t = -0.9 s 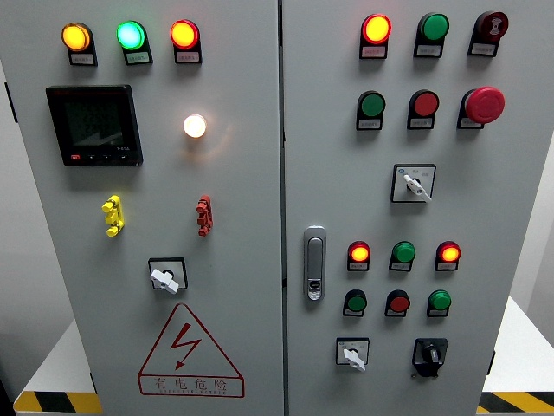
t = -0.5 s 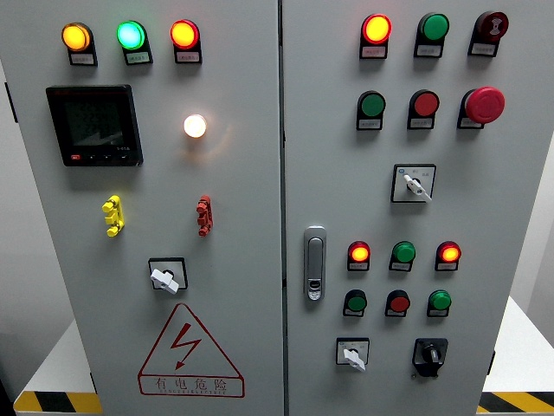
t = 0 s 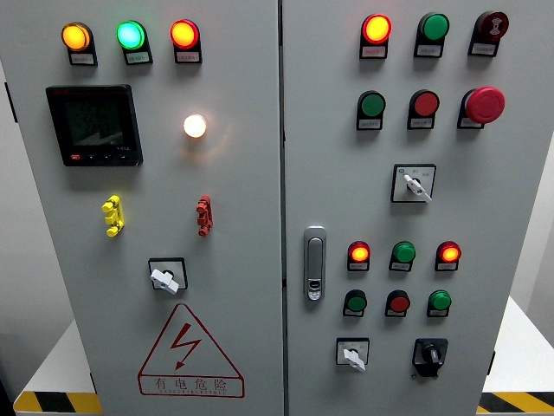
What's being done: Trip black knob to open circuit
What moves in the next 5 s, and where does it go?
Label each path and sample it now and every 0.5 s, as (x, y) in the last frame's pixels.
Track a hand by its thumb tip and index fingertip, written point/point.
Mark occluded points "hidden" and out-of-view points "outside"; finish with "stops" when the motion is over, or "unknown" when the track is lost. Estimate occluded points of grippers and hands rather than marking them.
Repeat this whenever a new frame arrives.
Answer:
right robot hand: outside outside outside outside outside outside outside outside (464, 414)/(473, 392) (454, 414)/(461, 382) (441, 414)/(449, 372)

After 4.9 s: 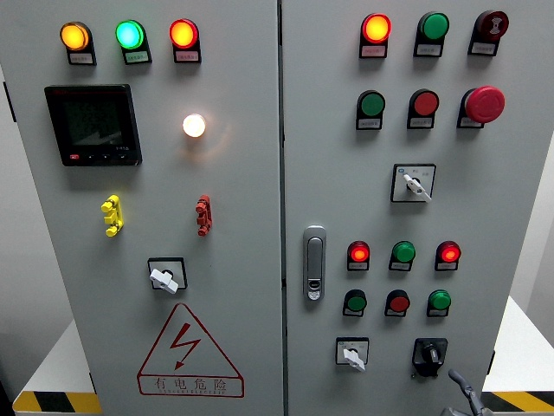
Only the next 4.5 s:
right robot hand: (443, 414)/(451, 373) (435, 413)/(443, 370) (427, 413)/(437, 368) (421, 413)/(434, 369) (416, 413)/(429, 371) (411, 413)/(425, 370) (417, 412)/(430, 370) (432, 413)/(442, 372) (443, 414)/(452, 382) (442, 414)/(463, 390)

